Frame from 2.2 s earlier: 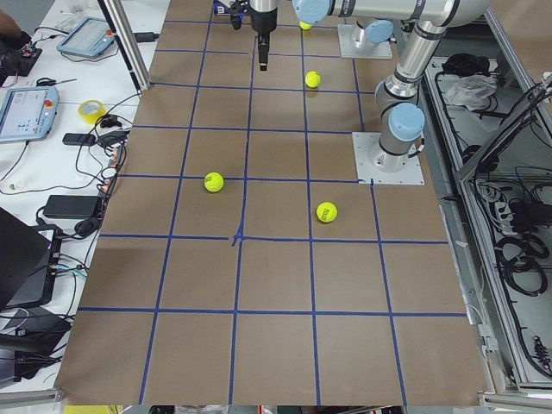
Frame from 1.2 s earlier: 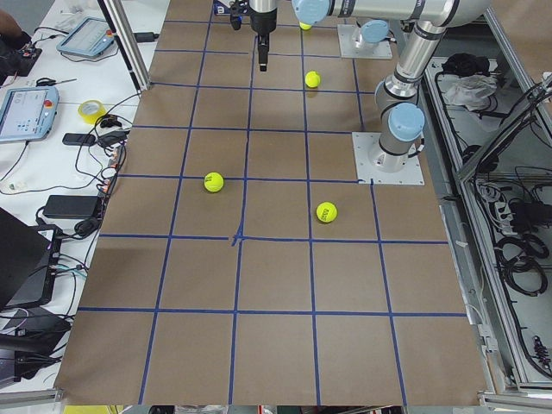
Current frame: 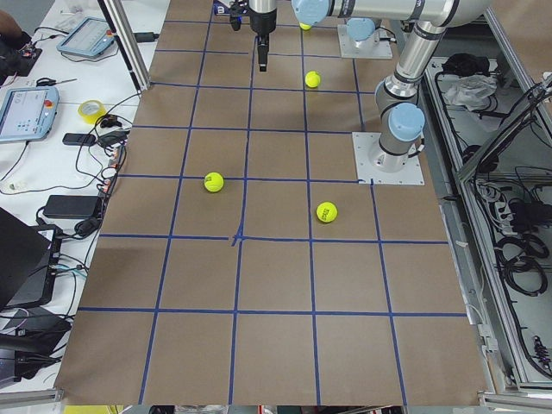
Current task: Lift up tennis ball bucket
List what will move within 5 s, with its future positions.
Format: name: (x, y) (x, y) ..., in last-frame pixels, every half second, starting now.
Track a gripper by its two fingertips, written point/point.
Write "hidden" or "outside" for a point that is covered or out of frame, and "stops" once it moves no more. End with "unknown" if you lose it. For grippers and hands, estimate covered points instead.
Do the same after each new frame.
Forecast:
white and blue tennis ball can: (235, 8) (235, 8) (235, 8) (234, 8) (234, 7) (234, 7) (229, 9) (223, 22) (222, 44) (237, 71) (245, 86)
robot's left gripper: (263, 72)/(264, 54) (263, 71)/(263, 54) (263, 72)/(263, 54) (262, 74)/(262, 56) (262, 74)/(262, 56) (262, 74)/(262, 56) (262, 74)/(262, 56) (260, 78)/(260, 59) (259, 88)/(257, 69) (259, 91)/(257, 72) (259, 93)/(257, 75)
robot's right gripper: outside (233, 4)/outside (234, 9)/(233, 1) (235, 14)/(235, 5) (235, 14)/(235, 6) (235, 11)/(234, 5) (229, 15)/(224, 9) (229, 32)/(219, 27) (236, 58)/(223, 55) (247, 83)/(234, 82) (253, 94)/(240, 93)

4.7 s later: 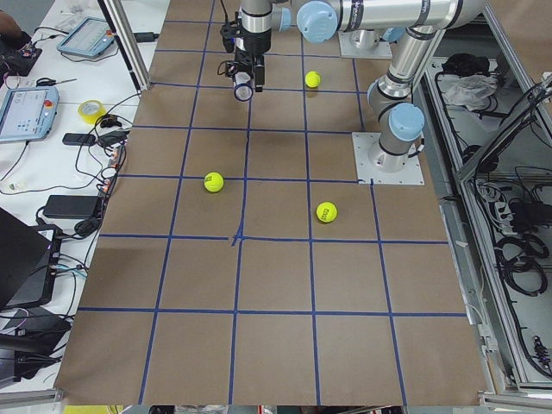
white and blue tennis ball can: (242, 80) (246, 89) (250, 97) (248, 97) (248, 97) (256, 97) (266, 96) stops
robot's left gripper: (259, 92)/(256, 74) (260, 93)/(257, 74) (262, 91)/(260, 72) (261, 93)/(259, 74) (258, 90)/(257, 70) (250, 93)/(249, 71) (249, 98)/(248, 75) (255, 101)/(253, 78) (263, 102)/(260, 80) (272, 104)/(268, 82) (273, 107)/(268, 86)
robot's right gripper: (250, 87)/(237, 87) (255, 97)/(242, 96) (260, 98)/(241, 97) (258, 94)/(238, 92) (251, 74)/(231, 69) (247, 38)/(229, 30) (247, 11)/outside outside outside stops

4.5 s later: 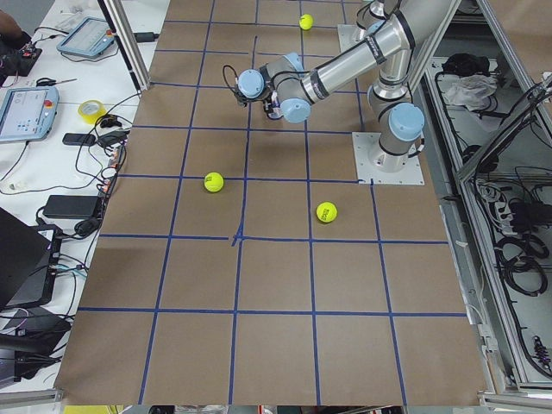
white and blue tennis ball can: (270, 96) (269, 96) (269, 96) (268, 96) (268, 96) (267, 95) (253, 87) (239, 79) (230, 81) (222, 85) (215, 88)
robot's left gripper: (273, 104)/(268, 83) (273, 108)/(268, 86) (271, 112)/(267, 91) (274, 111)/(269, 90) (274, 110)/(269, 90) (271, 104)/(269, 94) (254, 91)/(253, 90) (234, 70)/(234, 70) (220, 64)/(220, 64) (214, 68)/(214, 68) (215, 74)/(215, 74)

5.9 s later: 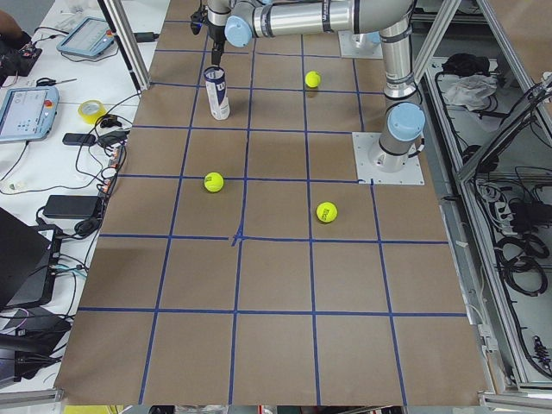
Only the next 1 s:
robot's left gripper: (217, 70)/(221, 55) (224, 56)/(227, 40) (225, 68)/(229, 50)

